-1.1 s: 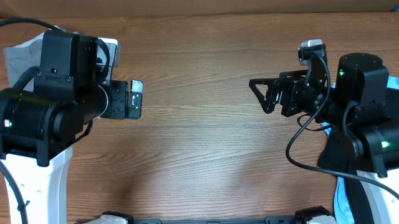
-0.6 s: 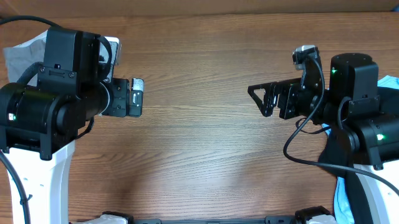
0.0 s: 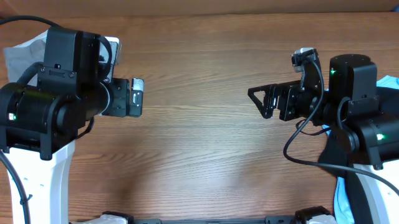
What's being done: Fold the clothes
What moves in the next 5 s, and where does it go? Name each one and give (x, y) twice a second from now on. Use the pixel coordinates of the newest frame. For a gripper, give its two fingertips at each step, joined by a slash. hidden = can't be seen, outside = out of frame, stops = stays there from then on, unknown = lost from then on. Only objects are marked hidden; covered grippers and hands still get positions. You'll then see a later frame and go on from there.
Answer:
robot's left gripper: (96, 89)/(140, 93) (96, 89)/(140, 93) (96, 89)/(140, 93) (96, 89)/(140, 93) (96, 89)/(140, 93) (96, 89)/(140, 93) (96, 89)/(140, 93) (96, 89)/(140, 93) (96, 89)/(140, 93) (91, 88)/(136, 92) (89, 59)/(134, 62)
robot's right gripper: (250, 94)/(279, 87) (252, 89)/(282, 74) (264, 94)/(298, 77) (260, 129)/(291, 113) (262, 138)/(294, 121) (257, 140)/(287, 124) stops

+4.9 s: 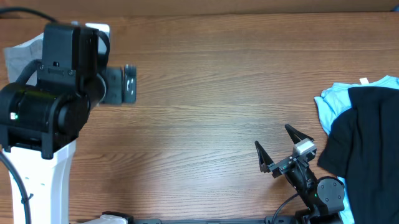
robot's left gripper: (84, 73)/(130, 75) (115, 57)/(154, 64) (103, 81)/(144, 88) (101, 118)/(140, 123) (107, 127)/(142, 131) (115, 130)/(147, 134) stops

